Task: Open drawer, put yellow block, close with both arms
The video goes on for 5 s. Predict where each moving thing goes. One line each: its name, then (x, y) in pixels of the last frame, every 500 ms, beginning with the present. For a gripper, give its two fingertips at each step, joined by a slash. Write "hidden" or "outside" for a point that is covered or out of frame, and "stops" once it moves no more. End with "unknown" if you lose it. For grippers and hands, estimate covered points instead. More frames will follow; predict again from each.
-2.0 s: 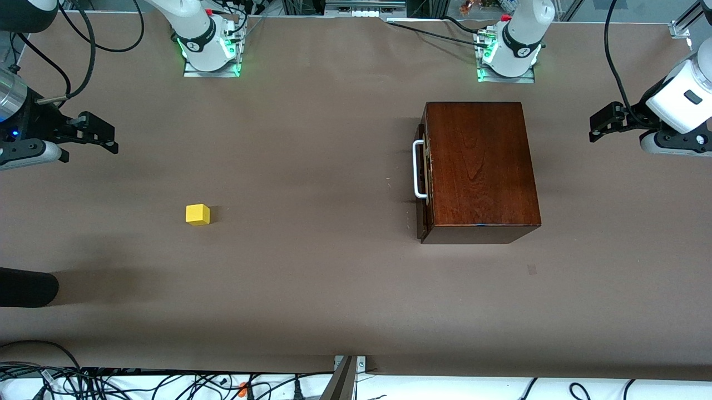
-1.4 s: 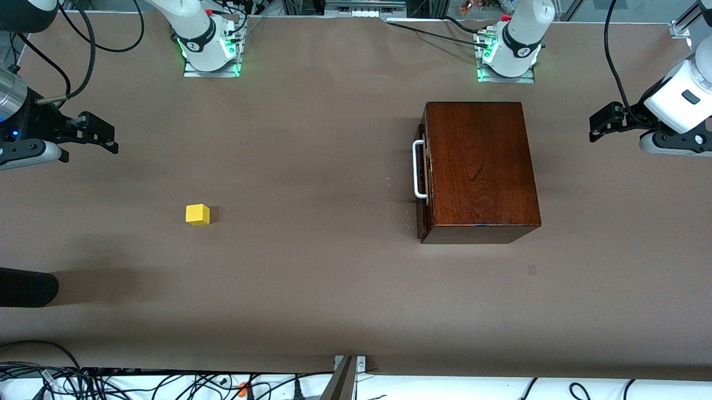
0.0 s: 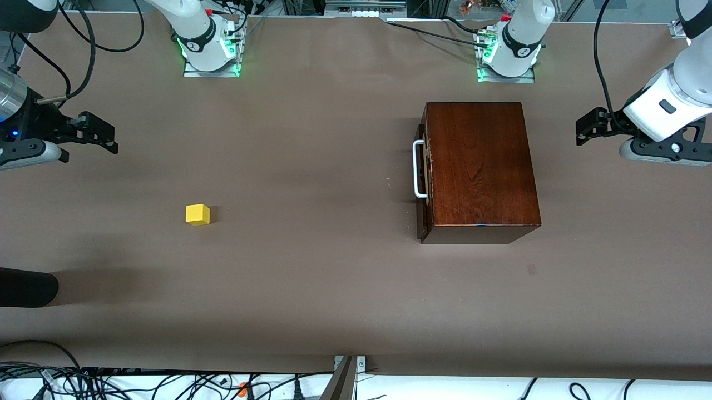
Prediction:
wooden drawer with white handle: (473, 171) (473, 171) (473, 171) (473, 171) (473, 171) (473, 171) (473, 171) (473, 171) (468, 171) (460, 171) (453, 171)
robot's left gripper: (580, 141)/(626, 145) (561, 139)/(607, 146) (492, 147)/(535, 155) (418, 156)/(457, 161) (392, 155)/(427, 159) (390, 157)/(422, 160) (390, 159)/(421, 160) (387, 162)/(417, 163) (384, 164)/(413, 165) (372, 165)/(402, 165) (366, 165)/(397, 165)
robot's right gripper: (69, 158)/(115, 150) (70, 158)/(115, 150) (70, 158)/(115, 150) (70, 158)/(115, 150) (70, 158)/(115, 150) (69, 158)/(115, 150) (71, 155)/(116, 147) (70, 160)/(115, 152) (95, 186)/(137, 179) (128, 203)/(165, 196) (151, 216)/(184, 210)

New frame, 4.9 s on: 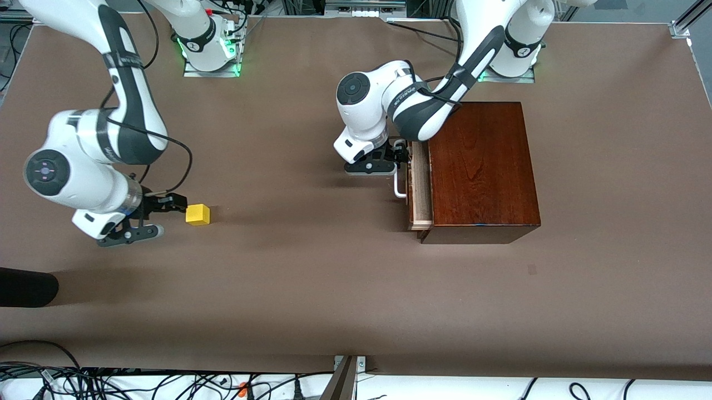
yellow block: (198, 214) (198, 214) (198, 214) (198, 215) (196, 220) (215, 217) (244, 209) (286, 195) (352, 170) (400, 153) (412, 148)
wooden drawer with white handle: (454, 171) (449, 171) (444, 171) (440, 171) stops
robot's left gripper: (367, 165)/(397, 165) (365, 165)/(394, 165) (357, 164)/(387, 164) (352, 163)/(382, 163) (349, 159)/(379, 159) (348, 144)/(382, 143) (416, 148)/(458, 151) (514, 164)/(560, 170) (589, 150)/(637, 152) (596, 138)/(643, 138) (602, 129)/(650, 129)
robot's right gripper: (148, 216)/(182, 210) (171, 219)/(201, 213) (179, 217)/(208, 212) (184, 217)/(209, 213) (187, 222)/(204, 218) (193, 223)/(209, 213) (217, 225)/(228, 208) (292, 202)/(295, 183) (347, 180)/(347, 162) (398, 164)/(400, 147) (412, 158)/(413, 142)

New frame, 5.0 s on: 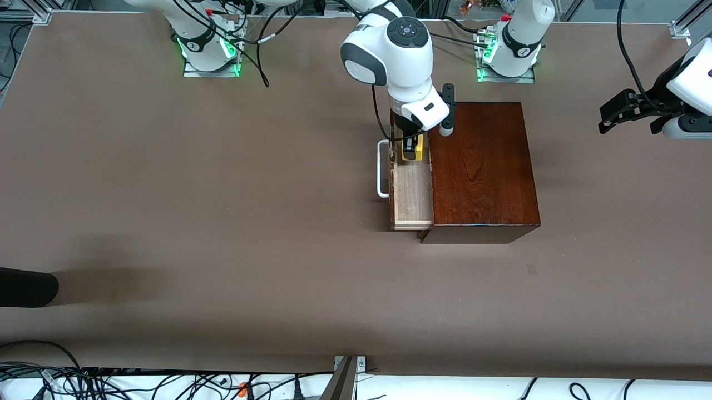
robot's left gripper: (602, 129)/(650, 129) (603, 128)/(651, 128) (603, 128)/(651, 128) (602, 127)/(651, 127) (601, 125)/(650, 125) (599, 125)/(647, 125) (598, 127)/(646, 128) (574, 126)/(620, 130) (451, 123)/(486, 142) (380, 134)/(399, 165) (350, 145)/(350, 176)
robot's right gripper: (411, 159)/(413, 142) (408, 163)/(409, 147) (406, 166)/(407, 150) (406, 167)/(407, 151) (405, 168)/(406, 152) (400, 174)/(403, 147) (396, 161)/(403, 132) (299, 197)/(325, 165) (168, 206)/(208, 180) (120, 149)/(161, 137) (96, 125)/(138, 125)

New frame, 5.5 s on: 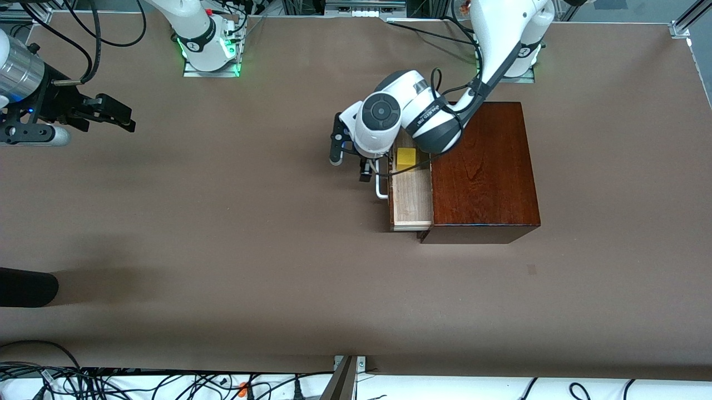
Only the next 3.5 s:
yellow block: (406, 159) (423, 160) hidden hidden hidden hidden hidden hidden
wooden drawer with white handle: (437, 171) (456, 171) (469, 171) stops
robot's left gripper: (367, 144)/(363, 174) (391, 144)/(390, 175) (404, 145)/(404, 176) (409, 149)/(410, 181) (399, 137)/(406, 172) (449, 128)/(475, 158) (541, 150)/(586, 170) (579, 139)/(626, 144)
robot's right gripper: (90, 127)/(132, 128) (82, 135)/(125, 137) (79, 140)/(123, 141) stops

